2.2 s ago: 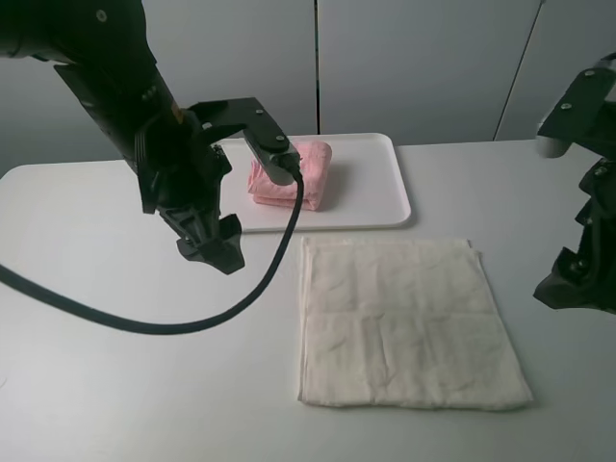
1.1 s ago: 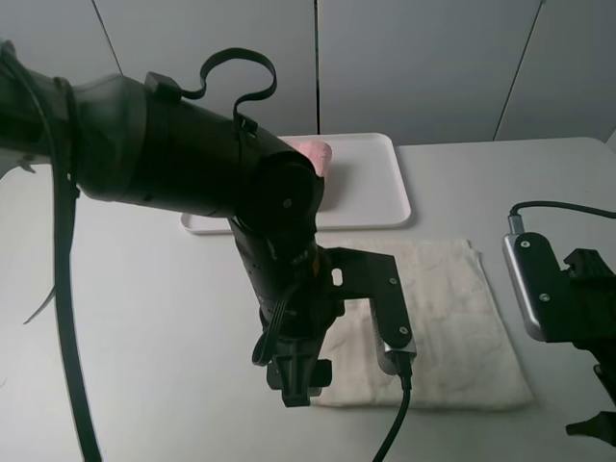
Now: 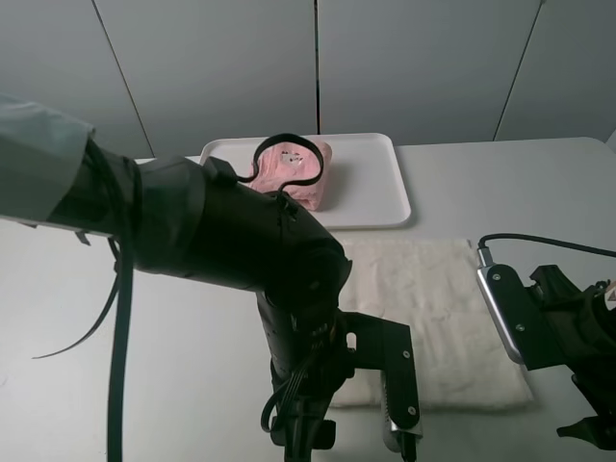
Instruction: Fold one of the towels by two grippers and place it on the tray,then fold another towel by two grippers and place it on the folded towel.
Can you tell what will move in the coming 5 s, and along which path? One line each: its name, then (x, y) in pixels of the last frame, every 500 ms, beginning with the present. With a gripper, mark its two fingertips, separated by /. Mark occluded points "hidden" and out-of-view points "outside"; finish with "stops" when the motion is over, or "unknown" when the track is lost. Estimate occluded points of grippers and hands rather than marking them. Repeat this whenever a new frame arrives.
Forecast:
cream towel: (408, 324) (408, 324) (408, 324) (408, 324) (408, 324) (408, 324) (410, 328) (411, 330) (411, 332) stops
left gripper: (320, 368)/(332, 431) (321, 377)/(334, 440) (313, 383)/(323, 444) (313, 383)/(323, 444) (313, 383)/(323, 444) (313, 383)/(323, 444) (313, 383)/(323, 444) (314, 384)/(323, 444) (315, 387)/(323, 429) (317, 390)/(322, 411) (322, 371)/(325, 379)
right gripper: (557, 431)/(541, 354) (558, 432)/(541, 356) (559, 432)/(542, 357) (560, 443)/(540, 364) (541, 460)/(525, 383) (539, 460)/(521, 386) (513, 424)/(508, 393) (498, 398)/(500, 389) (493, 395)/(493, 386) (488, 395)/(487, 385) (485, 401)/(483, 389)

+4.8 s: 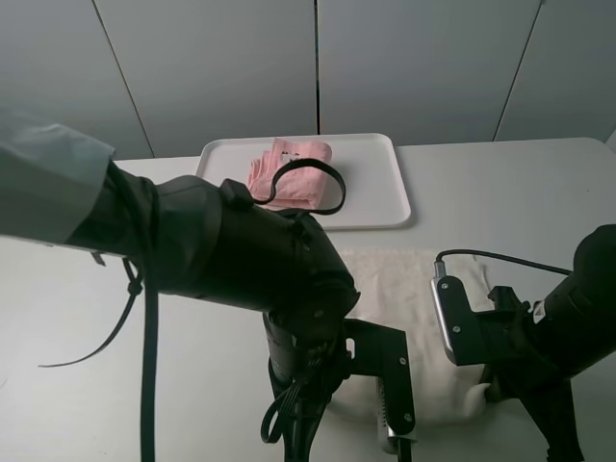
cream towel: (410, 336) (410, 331) (408, 316) (400, 295) (395, 280) stops
left gripper: (319, 392)/(321, 400) (331, 347)/(334, 356) (340, 303)/(344, 311) (334, 277)/(339, 284) (327, 256)/(333, 263) (316, 254)/(324, 262) (305, 252)/(315, 262) (279, 243)/(312, 257) (253, 233)/(310, 252) (266, 248)/(320, 262) (261, 267)/(314, 279)
right gripper: (485, 395)/(483, 384) (483, 382)/(484, 367) (482, 358)/(483, 347) (470, 325)/(471, 312) (457, 294)/(460, 281) (446, 269)/(453, 262) (435, 244)/(446, 243) (441, 253)/(486, 250) (448, 262)/(526, 257) (452, 273)/(531, 268) (452, 277)/(530, 271)

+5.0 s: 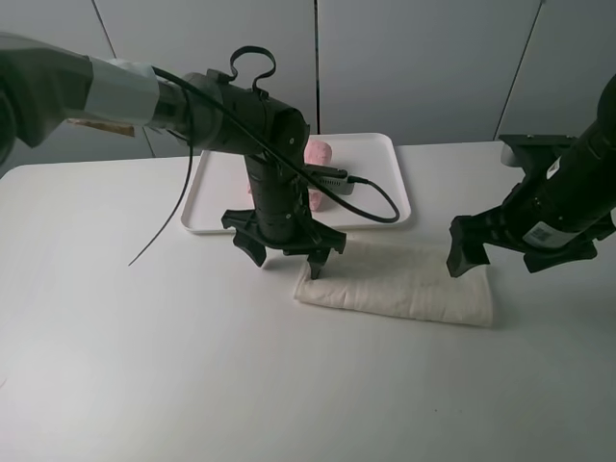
cream towel: (397, 282) (398, 283) (400, 284) (400, 285) (400, 285) (402, 285) (405, 285) (406, 285) (401, 283) (391, 278) (379, 273)
left gripper: (261, 267)/(314, 279) (262, 273)/(315, 284) (262, 279)/(317, 288) (263, 282)/(318, 291) (263, 282)/(318, 291) (264, 282)/(318, 291) (267, 283)/(321, 292) stops
right gripper: (452, 277)/(530, 271) (458, 273)/(533, 272) (463, 268)/(536, 272) (462, 278)/(532, 282) (453, 293)/(523, 291) (454, 296)/(517, 292) (461, 295)/(495, 290) (467, 293)/(479, 287) (461, 284)/(472, 279) (438, 267)/(449, 262) (410, 252)/(422, 248)

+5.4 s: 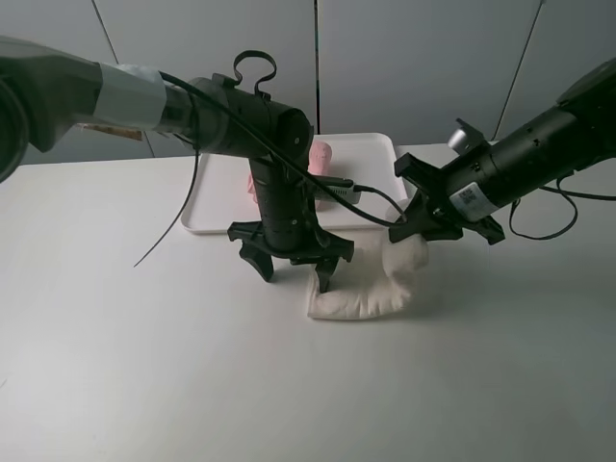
cream towel: (371, 269) (362, 271) (359, 272) (355, 275) (349, 273) (342, 269) stops
left gripper: (269, 283)/(323, 293) (269, 283)/(323, 293) (269, 283)/(323, 293) (268, 282)/(323, 293) (265, 270)/(320, 281) (263, 236)/(319, 247) (268, 206)/(324, 217) (272, 187)/(328, 197) (263, 184)/(318, 196) stops
right gripper: (391, 241)/(402, 238) (374, 245)/(385, 243) (371, 248)/(382, 247) (360, 256)/(372, 254) (355, 254)/(366, 253) (355, 252)/(366, 252) (346, 249)/(360, 253) (321, 247)/(341, 262) (332, 237)/(367, 251) (356, 266)/(395, 275) (347, 271)/(389, 281)

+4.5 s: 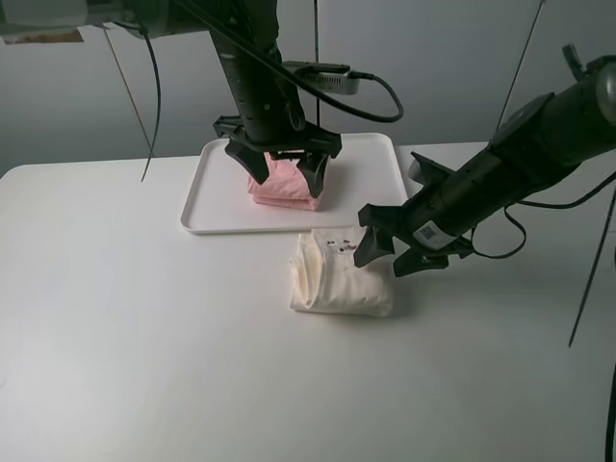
cream towel: (341, 273) (341, 273) (338, 275) (313, 250) (287, 195) (270, 157) (266, 140) (248, 84) (255, 93) (259, 92) (271, 141)
left gripper: (261, 185)/(315, 198) (261, 184)/(315, 198) (261, 184)/(314, 199) (273, 178)/(322, 191) (247, 133)/(296, 137) (236, 126)/(285, 127) stops
right gripper: (356, 266)/(396, 274) (348, 271)/(389, 281) (356, 279)/(368, 277) (327, 246)/(338, 244) (300, 185)/(311, 184) (279, 135)/(289, 136) (268, 115)/(277, 118) (259, 72)/(267, 78) (263, 77)/(272, 82) (264, 80)/(272, 86) (279, 136)/(289, 138)

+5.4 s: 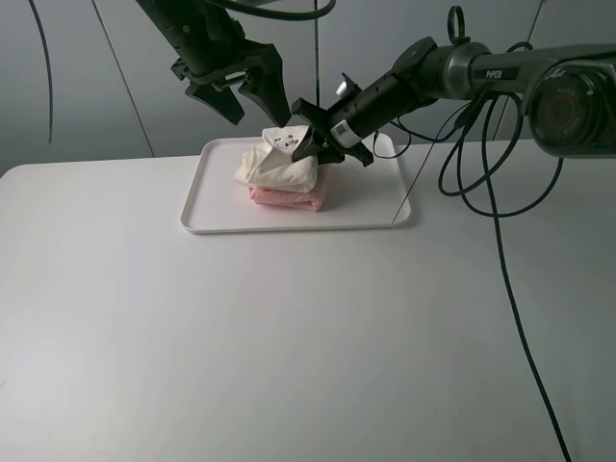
left gripper: (236, 125)/(283, 127) (226, 119)/(274, 119) (195, 98)/(243, 97) (131, 92)/(179, 93) (25, 127)/(75, 124) outside outside outside outside outside outside
right gripper: (293, 160)/(303, 162) (294, 143)/(340, 156) (347, 114)/(401, 102) (415, 109)/(472, 96) (532, 165)/(588, 166) outside outside outside outside outside outside

